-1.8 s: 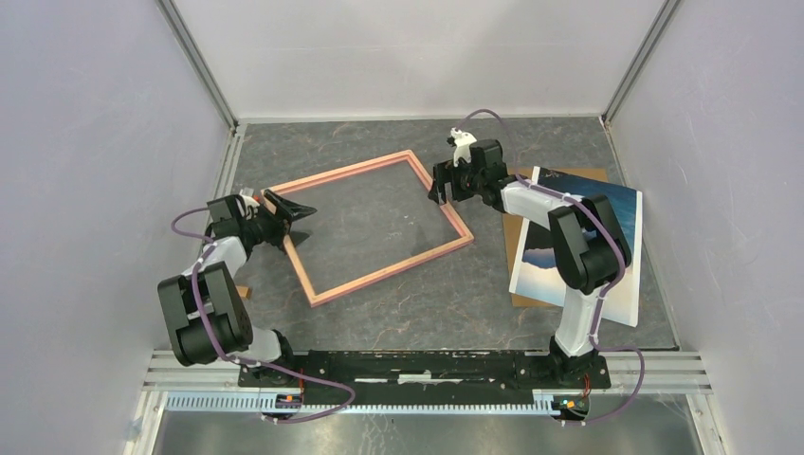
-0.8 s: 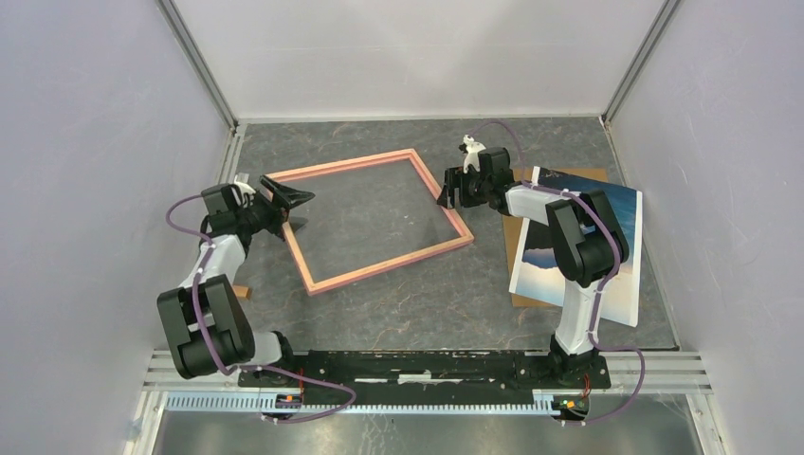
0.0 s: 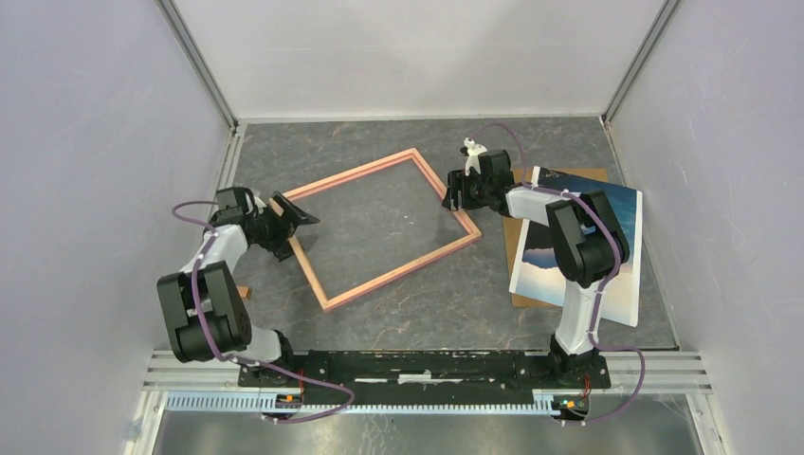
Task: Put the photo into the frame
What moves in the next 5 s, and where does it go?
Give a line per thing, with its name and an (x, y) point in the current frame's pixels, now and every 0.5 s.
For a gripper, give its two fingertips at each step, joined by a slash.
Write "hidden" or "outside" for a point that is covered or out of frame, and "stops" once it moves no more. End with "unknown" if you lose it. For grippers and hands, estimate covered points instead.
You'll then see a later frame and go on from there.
wooden picture frame: (372, 222) (374, 221) (378, 220) (393, 224) (396, 226) (396, 227) (396, 227) (396, 226) (388, 222) stops
clear plastic sheet: (372, 222) (374, 221) (378, 220) (393, 224) (396, 226) (396, 227) (396, 227) (396, 226) (388, 222) stops
robot's left gripper: (303, 247)/(318, 221) (305, 241)/(321, 218) (303, 233)/(319, 210) (284, 236)/(304, 210) (311, 235)/(336, 218) (317, 246)/(342, 230) (322, 246)/(347, 229) (327, 233)/(356, 221) (432, 255)/(455, 278) (451, 255)/(458, 285) (461, 255)/(463, 265)
robot's right gripper: (445, 203)/(464, 200) (451, 210)/(465, 208) (461, 213)/(466, 213) (478, 226)/(483, 226) (480, 231)/(485, 231) (480, 231)/(484, 231) (480, 231)/(485, 231) (479, 232)/(484, 232) (470, 238)/(474, 239) stops

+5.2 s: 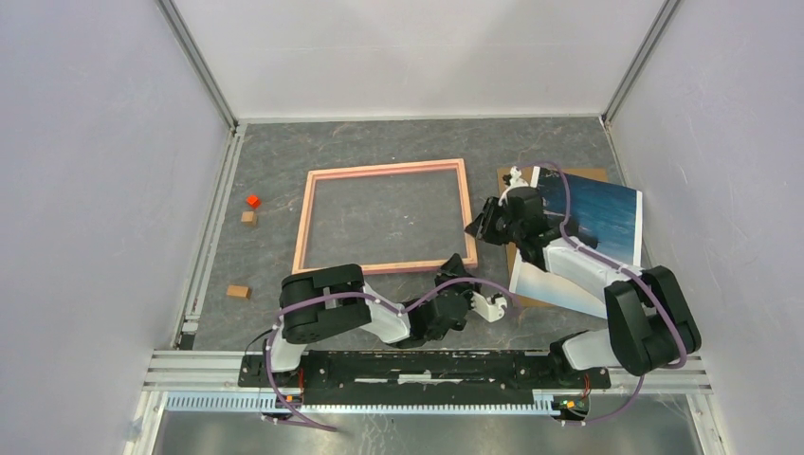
wooden picture frame: (386, 216) (383, 215) (380, 216) (377, 217) (376, 217) (378, 217) (373, 216) stops
clear plastic sheet: (386, 216) (383, 215) (380, 216) (377, 217) (376, 217) (378, 217) (373, 216) stops
robot's left gripper: (459, 256)/(460, 262) (453, 253)/(455, 260) (452, 251)/(454, 258) (452, 252)/(454, 258) (453, 253)/(455, 260) (453, 257)/(456, 263) (445, 249)/(449, 256) (441, 241)/(446, 248) (435, 241)/(441, 248) stops
robot's right gripper: (468, 228)/(475, 229) (458, 198)/(476, 203) (444, 192)/(450, 202) (438, 205)/(443, 216) (437, 205)/(438, 217) (445, 206)/(450, 217) (465, 202)/(477, 212) (455, 196)/(454, 213) (459, 190)/(459, 200) (436, 200)/(442, 208) (419, 208)/(425, 217)

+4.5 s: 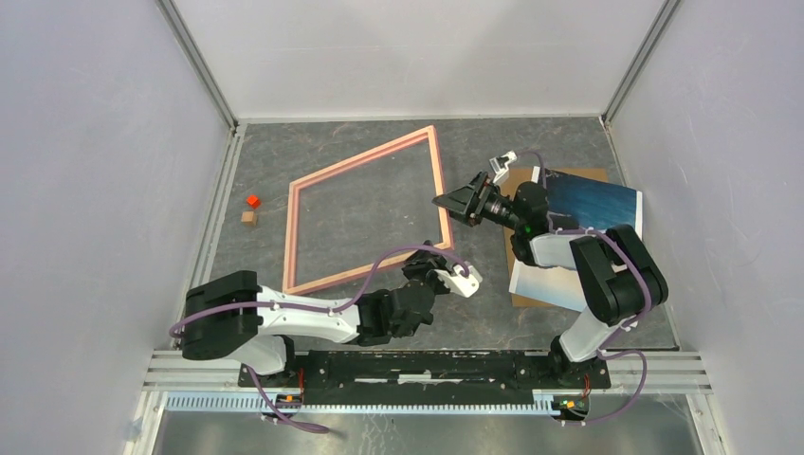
wooden picture frame: (367, 212) (368, 214) (370, 218) (372, 224) (372, 225) (373, 226) (373, 227) (378, 226) (386, 229) stops
clear plastic sheet: (367, 212) (368, 214) (370, 218) (372, 224) (372, 225) (373, 226) (373, 227) (378, 226) (386, 229) stops
robot's left gripper: (433, 243)/(438, 250) (436, 246)/(441, 253) (442, 249)/(464, 277) (427, 241)/(453, 266) (308, 189)/(340, 176) (272, 242)/(296, 218) (274, 239)/(298, 216) (274, 239)/(300, 217) (281, 244)/(306, 223) (295, 245)/(319, 228) (296, 245)/(319, 229)
robot's right gripper: (433, 201)/(440, 209) (418, 209)/(423, 218) (427, 203)/(428, 211) (428, 208)/(427, 215) (428, 208)/(427, 217) (428, 212)/(427, 219) (431, 211)/(432, 220) (434, 212)/(435, 219) (445, 222)/(457, 230) (456, 215)/(478, 217) (464, 216)/(485, 216)

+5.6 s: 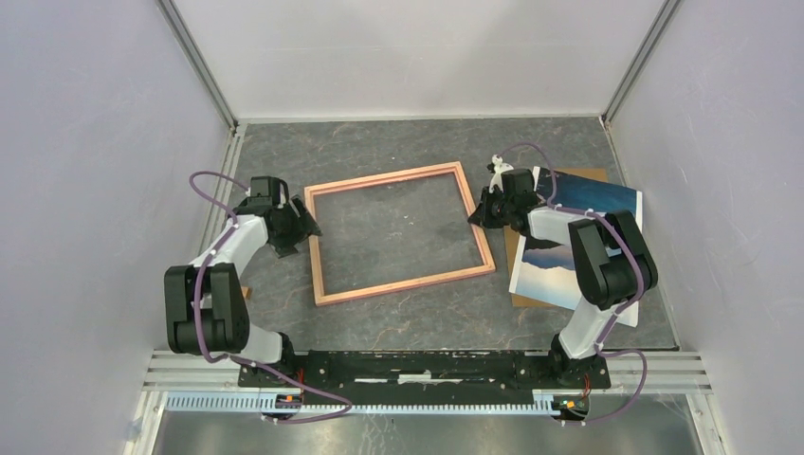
robot's left gripper: (298, 250)/(320, 234) (393, 240)/(420, 249) (473, 249)/(491, 273) (483, 264)/(493, 278) (478, 269)/(486, 282) (470, 263)/(480, 281) (469, 268)/(470, 270) (457, 262)/(458, 264) (450, 272)/(451, 275) stops
robot's right gripper: (474, 219)/(475, 219) (475, 217)/(477, 217) (477, 224)/(481, 225) (479, 220)/(483, 221) (476, 219)/(480, 220) (472, 214)/(476, 215) (460, 208)/(470, 212) (475, 195)/(495, 201) (467, 209)/(482, 215) (453, 210)/(463, 214) (432, 220)/(441, 223)

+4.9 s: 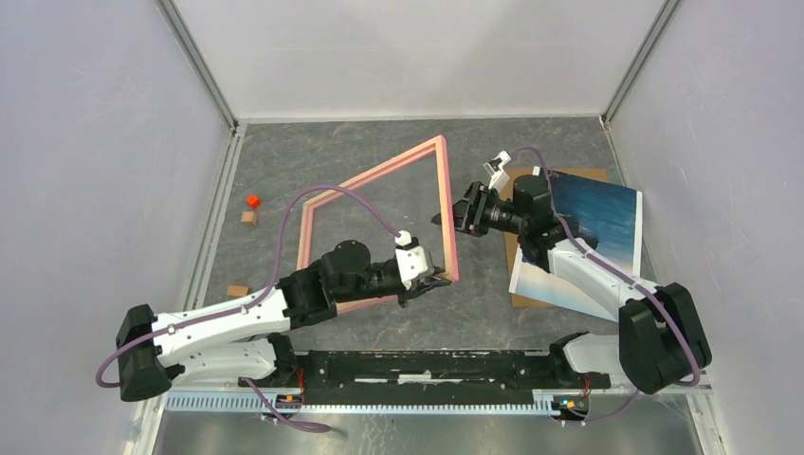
wooden picture frame: (378, 233) (376, 235) (363, 240) (352, 246) (364, 249) (373, 251) stops
clear plastic sheet: (381, 233) (381, 235) (405, 237) (438, 242) (502, 206) (526, 168) (459, 162) (400, 229) (399, 260) (397, 267) (389, 270)
robot's left gripper: (449, 275)/(450, 277) (452, 276)/(452, 279) (453, 274)/(454, 276) (442, 281)/(443, 283) (454, 286)/(454, 288) (466, 256)/(481, 290) (365, 205)/(393, 245) (313, 192)/(347, 224) (355, 232)/(390, 235) (351, 278)/(382, 273) (357, 281)/(386, 275)
robot's right gripper: (433, 219)/(442, 223) (431, 220)/(431, 220) (448, 228)/(448, 228) (497, 220)/(497, 220) (550, 188)/(550, 188) (592, 125)/(592, 125) (484, 108)/(484, 108) (443, 208)/(443, 208) (463, 251)/(464, 251) (456, 265)/(460, 266) (448, 268)/(457, 271)

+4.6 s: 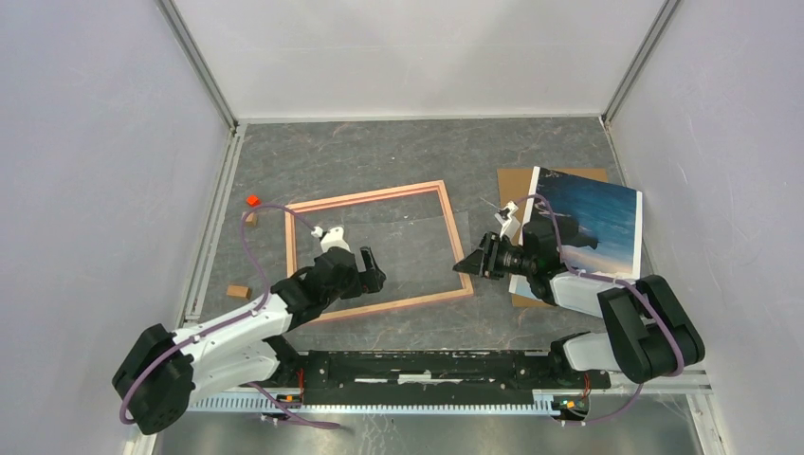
clear plastic sheet: (396, 269) (387, 270) (376, 270) (370, 262) (352, 221) (341, 218) (351, 236) (357, 239) stops
robot's left gripper: (352, 281)/(383, 275) (359, 281)/(389, 275) (364, 277)/(393, 272) (354, 220)/(387, 223) (285, 173)/(325, 188) (275, 166)/(318, 180) (304, 157)/(348, 171) (283, 163)/(328, 171) (271, 160)/(317, 166) stops
robot's right gripper: (454, 267)/(461, 268) (444, 269)/(453, 274) (430, 271)/(440, 277) (428, 263)/(428, 263) (397, 208)/(397, 208) (369, 205)/(369, 205) (393, 224)/(393, 224) (406, 227)/(406, 227) (411, 227)/(411, 227) stops

